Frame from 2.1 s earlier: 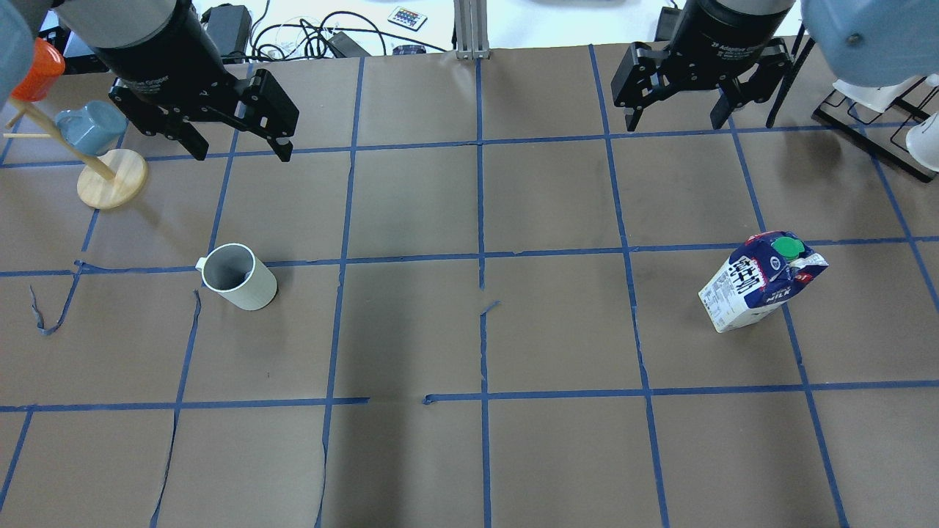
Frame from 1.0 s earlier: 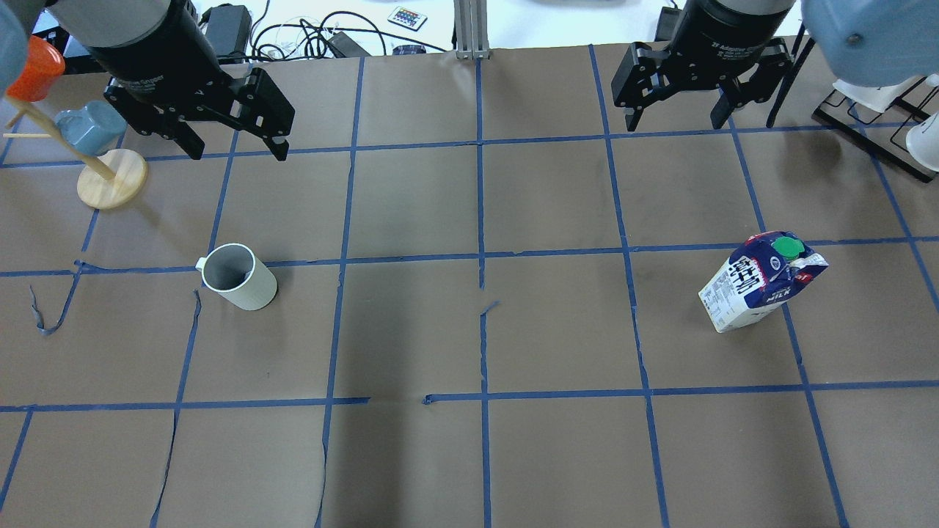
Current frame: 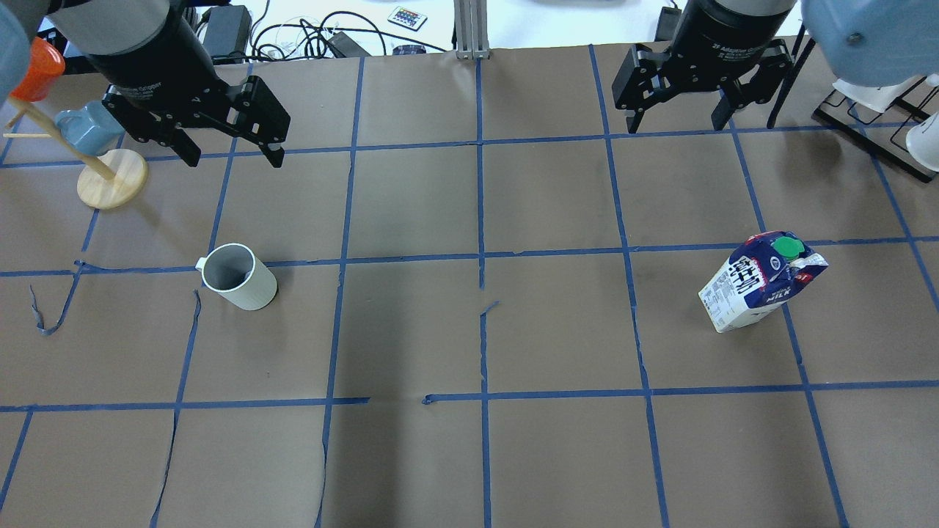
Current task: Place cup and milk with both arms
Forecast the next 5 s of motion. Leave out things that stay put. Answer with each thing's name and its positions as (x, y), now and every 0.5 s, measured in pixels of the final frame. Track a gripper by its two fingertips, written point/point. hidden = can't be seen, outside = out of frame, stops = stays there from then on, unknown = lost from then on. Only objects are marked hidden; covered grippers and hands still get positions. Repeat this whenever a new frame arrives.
white mug: (239, 276) (239, 276) (239, 276) (239, 276) (240, 274) (242, 271) (264, 270) (352, 290) (448, 342) (492, 368) (498, 366)
blue and white milk carton: (759, 282) (759, 282) (759, 282) (759, 282) (759, 282) (759, 282) (759, 282) (763, 276) (745, 253) (710, 237) (671, 232)
robot's left gripper: (200, 161)/(277, 161) (192, 190)/(259, 194) (216, 225)/(274, 232) (221, 254)/(274, 262) (234, 263)/(275, 270) (255, 269)/(258, 270) (268, 263)/(270, 263) (376, 274)/(378, 274) (492, 337)/(494, 337) (514, 359)/(519, 359) (468, 326)/(510, 319)
robot's right gripper: (633, 127)/(711, 125) (635, 129)/(713, 128) (679, 143)/(753, 136) (735, 202)/(797, 192) (736, 263)/(792, 252) (743, 264)/(795, 253) (752, 270)/(789, 262) (761, 264)/(786, 259) (761, 229)/(781, 227) (704, 211)/(723, 212) (671, 207)/(690, 209)

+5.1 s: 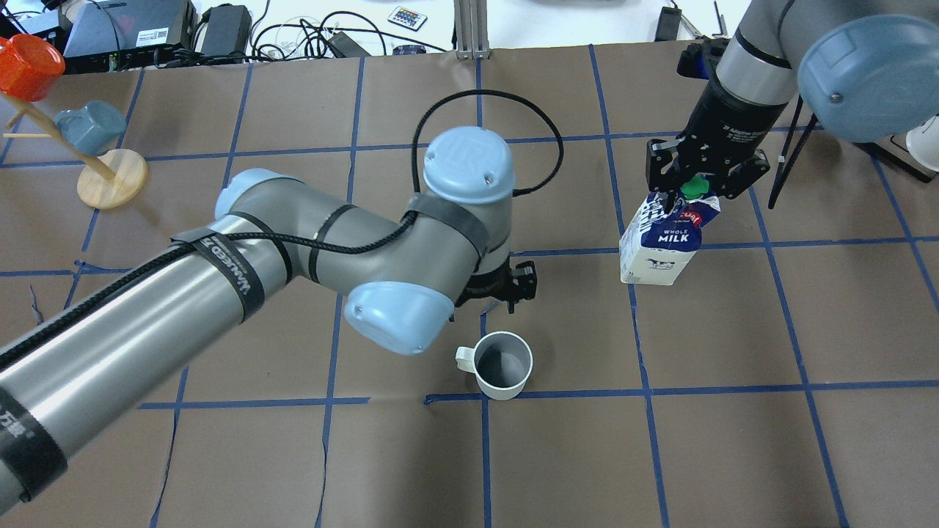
blue and white milk carton: (665, 232) (634, 270) (602, 310) (579, 339) (569, 341) (558, 343) (561, 350) (565, 358) stops
robot's left gripper: (456, 313)/(503, 306) (361, 225)/(424, 227) (278, 176)/(351, 180) (231, 159)/(307, 158) (223, 158)/(300, 157) stops
robot's right gripper: (665, 210)/(685, 212) (630, 248)/(650, 250) (584, 300)/(604, 300) (574, 321)/(593, 321) (555, 323)/(573, 323) (549, 326)/(568, 326) (553, 336)/(572, 335) (554, 344)/(575, 343) (536, 295)/(603, 293) (610, 172)/(689, 167) (630, 134)/(712, 124)

